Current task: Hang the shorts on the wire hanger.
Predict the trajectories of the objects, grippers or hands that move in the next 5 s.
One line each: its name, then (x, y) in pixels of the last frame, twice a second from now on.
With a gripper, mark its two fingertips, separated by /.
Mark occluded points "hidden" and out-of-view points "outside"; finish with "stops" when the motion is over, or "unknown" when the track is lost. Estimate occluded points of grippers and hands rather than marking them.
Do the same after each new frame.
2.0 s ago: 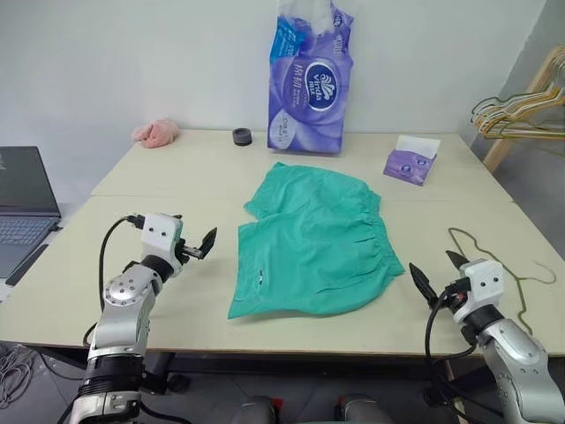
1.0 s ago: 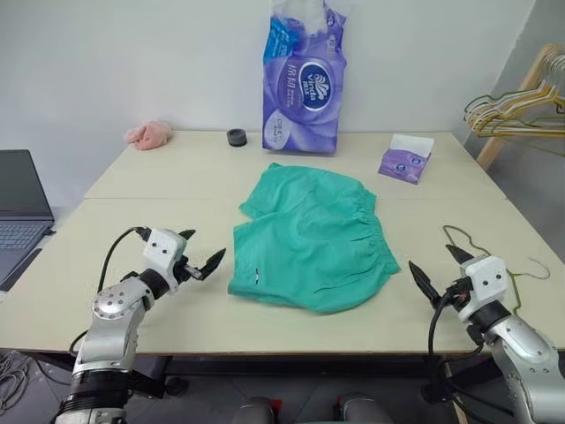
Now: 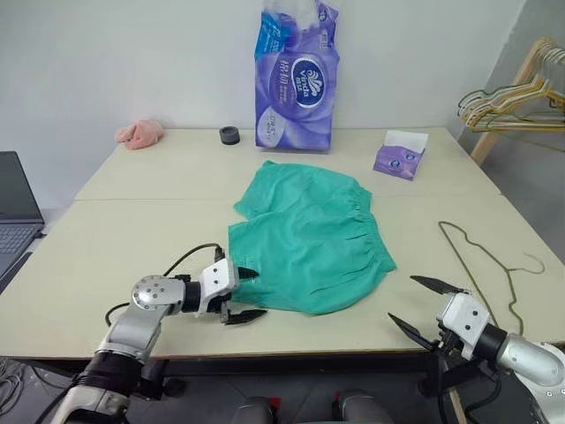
green shorts: (306, 240) (301, 241) (300, 239) (296, 234) (292, 227) (283, 278) (286, 296) (291, 305) (291, 298) stops
green wire hanger: (491, 269) (485, 267) (483, 266) (483, 266) (478, 264) (477, 262) (478, 261) (477, 260) stops
left gripper: (260, 274)/(267, 311) (254, 288)/(264, 323) (260, 299)/(262, 303) (254, 287)/(256, 291) (239, 268)/(240, 270) (221, 385)/(222, 390) (214, 408)/(215, 413) (213, 414)/(213, 419) (234, 391)/(215, 422) (247, 325)/(238, 367) (268, 293)/(261, 334)
right gripper: (388, 313)/(410, 276) (385, 311)/(403, 271) (373, 286)/(384, 249) (356, 275)/(363, 243) (362, 264)/(364, 261) (371, 308)/(370, 304) (380, 340)/(379, 335) (389, 361)/(388, 357) (397, 382)/(385, 340) (409, 358)/(403, 302) (428, 319)/(435, 284)

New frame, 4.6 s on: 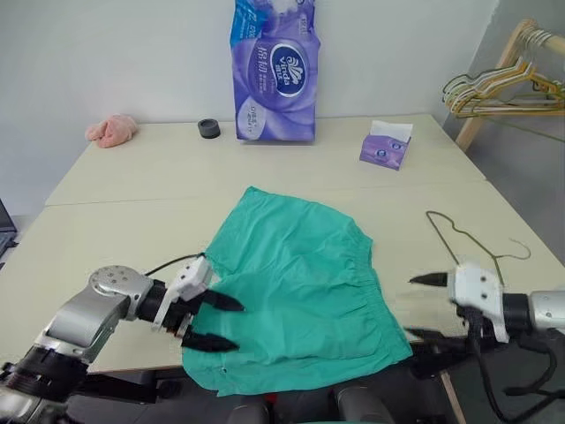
green shorts: (291, 298) (288, 299) (285, 300) (282, 301) (282, 301) (282, 301) (282, 301) (280, 301) (275, 301) stops
green wire hanger: (477, 260) (473, 257) (469, 255) (466, 254) (460, 254) (459, 247) (456, 213) (390, 186) (324, 191) (319, 193) (318, 196)
left gripper: (245, 309)/(239, 348) (274, 289)/(266, 331) (302, 269)/(294, 313) (321, 256)/(312, 302) (325, 258)/(317, 304) (312, 237)/(312, 278) (281, 198)/(292, 229) (266, 191)/(275, 220) (273, 210)/(277, 240) (274, 224)/(276, 245) (276, 244)/(277, 247)
right gripper: (403, 329)/(409, 281) (435, 317)/(441, 285) (466, 305)/(473, 290) (482, 302)/(487, 297) (485, 305)/(487, 302) (500, 295)/(503, 291) (501, 251)/(504, 245) (454, 195)/(457, 189) (391, 182)/(394, 177) (385, 183)/(388, 178) (383, 185)/(386, 179)

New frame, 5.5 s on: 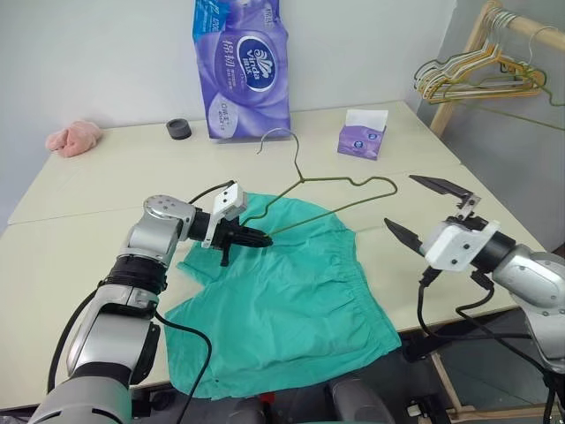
green wire hanger: (313, 193) (309, 208) (317, 225) (318, 225) (317, 225) (314, 228) (338, 223) (378, 214) (398, 220) (417, 257) (429, 305)
left gripper: (272, 239)/(273, 243) (262, 230)/(262, 234) (267, 236)/(266, 240) (267, 236)/(266, 239) (268, 230)/(267, 241) (272, 219)/(269, 246) (241, 185)/(248, 212) (227, 179)/(239, 202) (243, 193)/(253, 216) (261, 211)/(266, 235) (275, 230)/(276, 256)
right gripper: (384, 218)/(409, 176) (385, 252)/(403, 209) (361, 259)/(374, 219) (359, 258)/(367, 235) (359, 253)/(363, 248) (359, 255)/(362, 251) (378, 264)/(381, 260) (400, 273)/(402, 270) (403, 289)/(406, 285) (418, 333)/(421, 329) (428, 387)/(431, 382)

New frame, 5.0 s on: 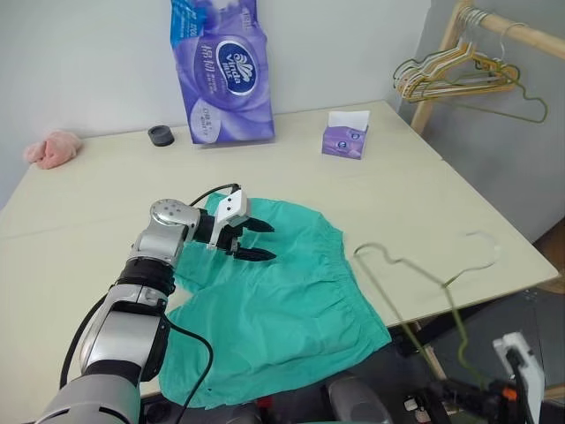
green wire hanger: (429, 305) (423, 299) (431, 310) (431, 313) (423, 316) (426, 307) (441, 306) (447, 325) (434, 332) (422, 322) (397, 302)
right gripper: (428, 387)/(431, 382) (421, 377)/(423, 374) (432, 391)/(434, 387) (437, 401)/(440, 397) (431, 408)/(434, 403) (430, 388)/(433, 384) (446, 388)/(449, 384) (461, 417)/(464, 413) (451, 422)/(454, 422) (431, 416)/(434, 411) (403, 381)/(405, 377)

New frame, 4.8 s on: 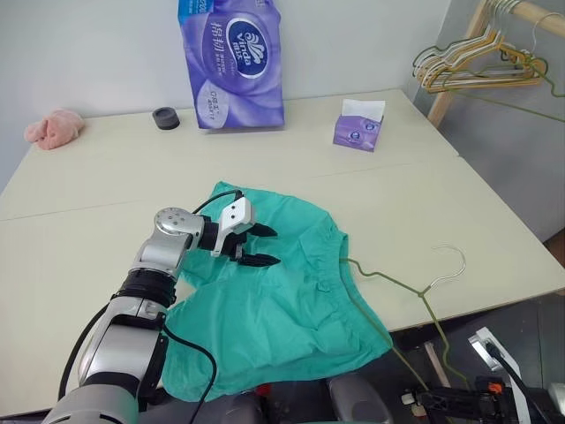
green shorts: (269, 292) (272, 291) (273, 290) (273, 290) (266, 297) (263, 299) (261, 300) (260, 300) (258, 301) (245, 299) (240, 298)
green wire hanger: (407, 312) (381, 288) (363, 256) (365, 224) (346, 227) (329, 229) (319, 231) (317, 233) (312, 223) (295, 197) (285, 183)
left gripper: (277, 234)/(281, 261) (277, 233)/(282, 261) (271, 224)/(278, 250) (260, 169)/(272, 195) (272, 161)/(271, 197) (283, 205)/(271, 243) (285, 218)/(279, 253) (279, 244)/(279, 247) (276, 239)/(276, 243) (260, 217)/(260, 220) (253, 207)/(253, 210)
right gripper: (416, 398)/(418, 394) (383, 356)/(385, 352) (359, 315)/(361, 311) (377, 286)/(378, 283) (378, 282)/(380, 279) (373, 272)/(375, 268) (368, 267)/(370, 262) (367, 264)/(369, 258) (365, 259)/(371, 246) (356, 276)/(376, 253) (332, 275)/(358, 254)

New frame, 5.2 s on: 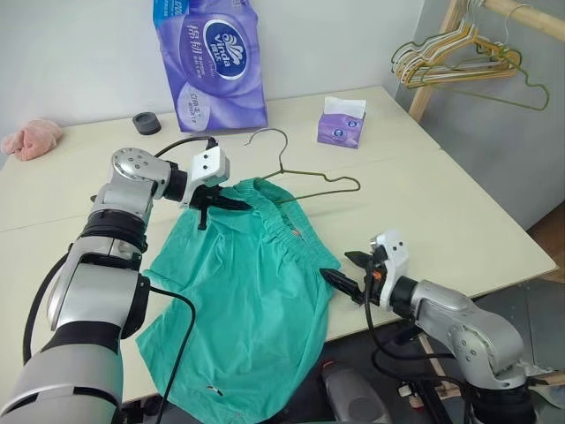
green shorts: (239, 298) (238, 296) (261, 289) (287, 276) (298, 278) (301, 278) (304, 277) (311, 274) (314, 271) (300, 271) (290, 269)
green wire hanger: (283, 181) (282, 179) (284, 183) (302, 185) (299, 204) (296, 205) (294, 206) (296, 204) (297, 201) (295, 204) (298, 208)
left gripper: (252, 206)/(252, 208) (250, 204)/(250, 207) (252, 208)/(252, 211) (260, 204)/(260, 208) (259, 212)/(259, 215) (259, 212)/(259, 215) (259, 213)/(259, 216) (261, 211)/(261, 214) (261, 208)/(261, 211) (253, 213)/(253, 216) (260, 213)/(260, 216)
right gripper: (319, 269)/(344, 254) (305, 272)/(320, 264) (354, 245)/(365, 240) (380, 229)/(389, 223) (395, 246)/(407, 239) (396, 252)/(408, 243) (396, 252)/(406, 241) (400, 242)/(411, 231) (393, 222)/(403, 211) (349, 210)/(354, 201) (324, 215)/(328, 201)

